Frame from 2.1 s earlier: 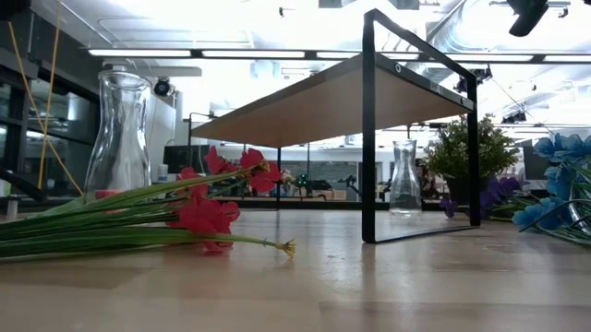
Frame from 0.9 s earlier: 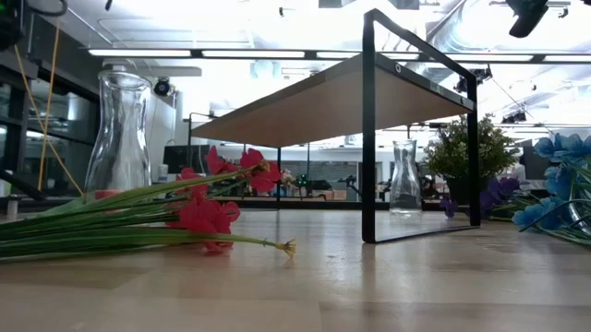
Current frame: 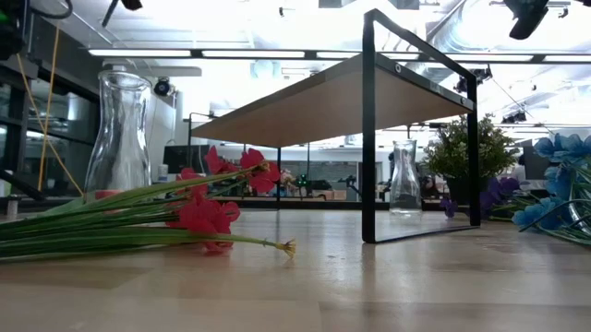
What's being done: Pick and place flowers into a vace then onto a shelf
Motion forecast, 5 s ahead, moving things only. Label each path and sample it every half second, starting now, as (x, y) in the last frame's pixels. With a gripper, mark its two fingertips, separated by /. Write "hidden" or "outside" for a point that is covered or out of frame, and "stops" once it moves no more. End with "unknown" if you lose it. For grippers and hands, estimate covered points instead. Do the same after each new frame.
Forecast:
red flower bunch: (113, 6) (113, 6) hidden hidden hidden (73, 6) hidden hidden (132, 6) (155, 7) (169, 6)

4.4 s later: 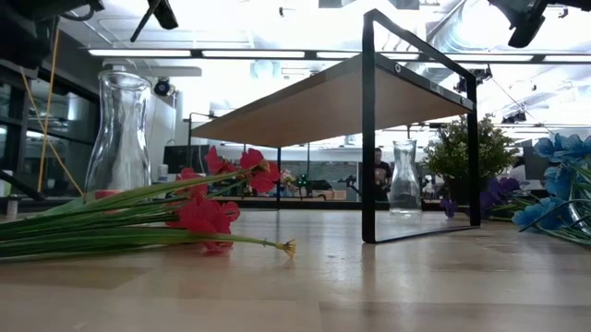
red flower bunch: (152, 7) (167, 6) (181, 5) (198, 4) (223, 6) (240, 15) (228, 18) (210, 22) (186, 25) (161, 29) (145, 33)
robot's left gripper: outside outside outside outside (220, 1)/outside (225, 23)/(223, 10) (217, 23)/(215, 9) (197, 25)/(196, 10) (179, 24)/(177, 8) (156, 35)/(155, 19) (151, 36)/(150, 21)

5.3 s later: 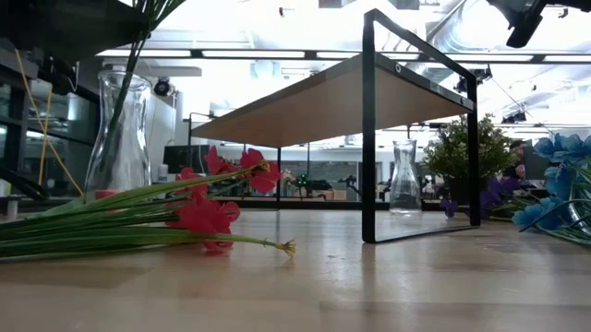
red flower bunch: (144, 33) (151, 47) (159, 61) (141, 62) (124, 63) (117, 63) stops
robot's left gripper: (151, 36)/(150, 21) (135, 35)/(132, 16) (136, 52)/(132, 6) (95, 32)/outside outside outside outside outside outside outside outside

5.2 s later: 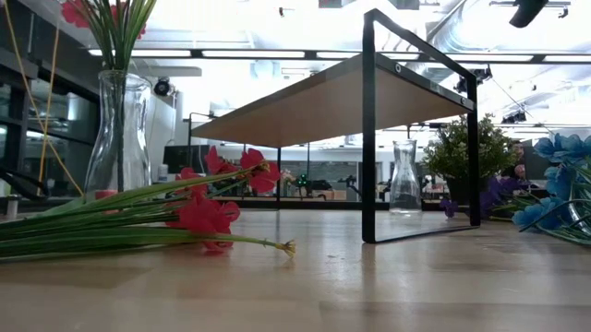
robot's left gripper: outside outside outside outside outside outside (123, 9)/outside outside outside outside outside

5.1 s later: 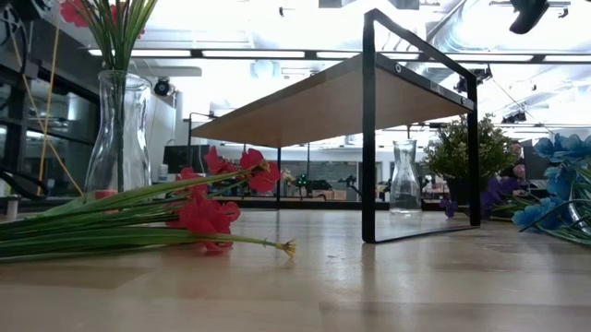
robot's left gripper: outside outside outside outside outside outside outside/(23, 150) outside/(15, 200) outside/(44, 196) outside/(38, 199) outside/(17, 207)

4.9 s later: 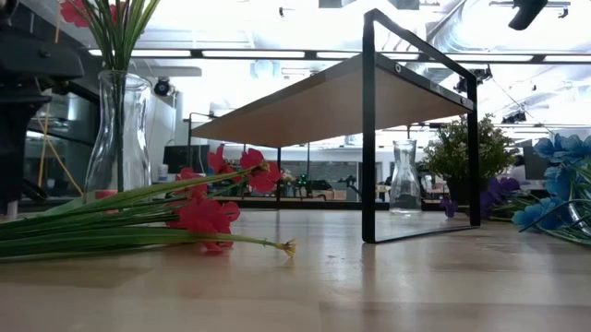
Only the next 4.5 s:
pink tulip: (66, 208) (66, 208) (66, 208) (66, 208) (80, 208) (87, 207) (54, 200) (41, 167) (45, 123) (48, 80)
robot's left gripper: outside/(18, 206) outside/(11, 216) outside/(11, 241) outside outside outside outside outside outside outside

